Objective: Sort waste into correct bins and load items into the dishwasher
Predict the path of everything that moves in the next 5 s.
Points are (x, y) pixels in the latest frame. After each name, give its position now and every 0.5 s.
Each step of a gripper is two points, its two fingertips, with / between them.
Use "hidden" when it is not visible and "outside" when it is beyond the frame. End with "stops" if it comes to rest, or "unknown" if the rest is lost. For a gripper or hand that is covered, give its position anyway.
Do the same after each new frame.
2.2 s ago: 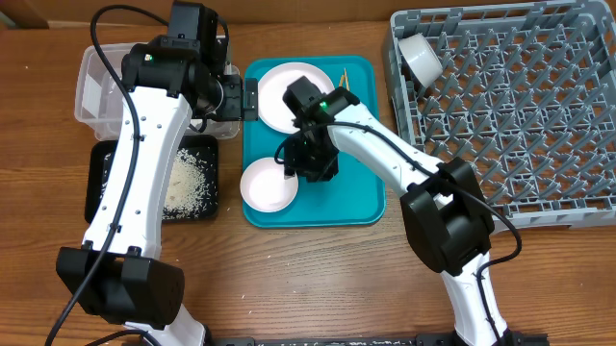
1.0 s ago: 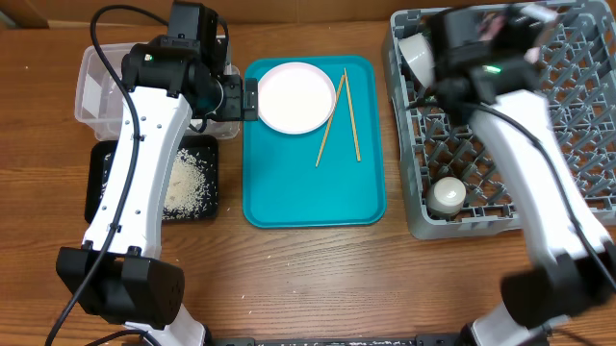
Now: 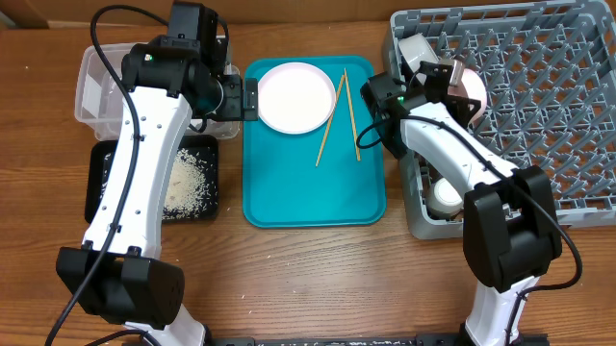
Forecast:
small pink bowl: (465, 94) (447, 115) (435, 130) (431, 136) stops
pink plate: (295, 98) (295, 98) (295, 98) (295, 98) (295, 98) (295, 98) (283, 107) (297, 102) (345, 45) (442, 31) (497, 27)
robot's right gripper: (480, 107)/(480, 107) (457, 121)/(465, 121) (381, 90)/(425, 94) (326, 93)/(350, 102) (310, 119)/(328, 127) (310, 124)/(323, 130) (315, 130)/(317, 131) (323, 128)/(323, 128) (405, 49)/(405, 49) (563, 9)/(563, 9) (530, 43)/(531, 43)

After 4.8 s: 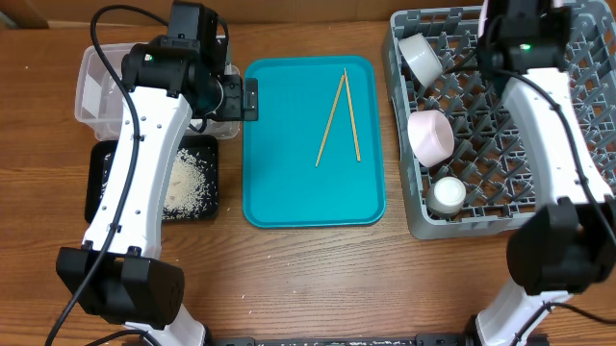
pink plate: (500, 23) (492, 33) (484, 43) (477, 51) stops
wooden chopstick: (351, 114) (351, 114) (351, 114) (351, 114) (351, 114) (351, 115) (351, 99) (364, 55) (473, 97) (487, 124) (480, 140)
wooden chopstick: (330, 120) (330, 120) (330, 120) (330, 120) (330, 120) (330, 120) (306, 130) (251, 153) stops
robot's right gripper: (554, 27)/(554, 27) (496, 51)/(529, 44) (421, 42)/(472, 37) (335, 93)/(364, 86) (343, 133)/(364, 126) (348, 147)/(361, 143) (353, 151)/(354, 150) (377, 96)/(377, 96) (491, 115)/(492, 115) (475, 137)/(485, 142) (352, 93)/(372, 97)

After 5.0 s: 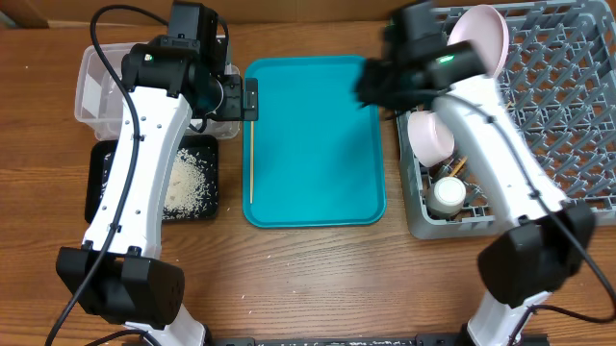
wooden chopstick: (251, 153) (251, 153) (251, 153) (251, 153) (251, 153) (251, 153) (263, 148) (275, 143) (282, 140) hidden hidden
robot's left gripper: (202, 110)/(252, 107) (202, 110)/(252, 107) (187, 114)/(238, 109) (117, 116)/(169, 98) stops
robot's right gripper: (352, 93)/(372, 97) (291, 126)/(311, 128) (278, 133)/(300, 134) (256, 148)/(278, 147) (250, 166)/(273, 160) (249, 176)/(274, 168) (262, 177)/(287, 169) (274, 182)/(276, 181) (311, 123)/(311, 123) (456, 57)/(456, 57) (488, 101)/(488, 102)

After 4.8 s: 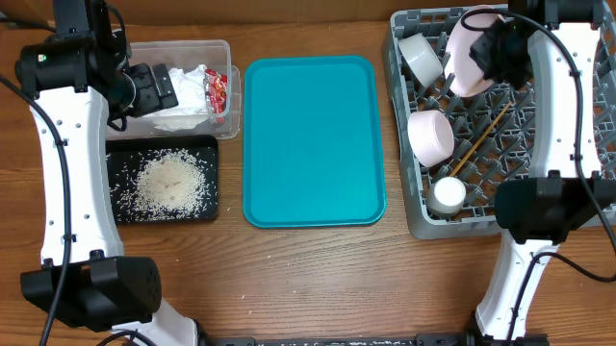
wooden chopstick: hidden (500, 108) (488, 128) (483, 136) stops
robot's left gripper: (117, 116)/(169, 98) (117, 116)/(169, 98) (117, 116)/(169, 98) (117, 116)/(169, 98) (117, 116)/(169, 98) (117, 115)/(169, 98) (117, 115)/(169, 98) (117, 115)/(169, 98) (117, 115)/(169, 98) (92, 128)/(152, 108) (91, 154)/(153, 137)
robot's right gripper: (487, 80)/(487, 80) (490, 124)/(492, 125) (472, 89)/(519, 115) (593, 57)/outside outside (514, 134)/(569, 145) (461, 185)/(506, 188) (457, 191)/(502, 194) stops

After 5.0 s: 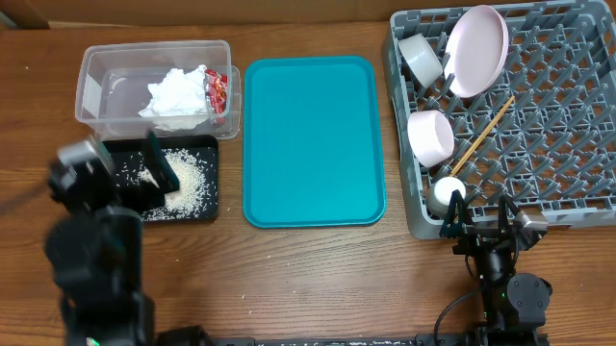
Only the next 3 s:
robot's left gripper: (91, 154)/(153, 137) (148, 194)/(202, 189) (160, 206)/(211, 202) stops

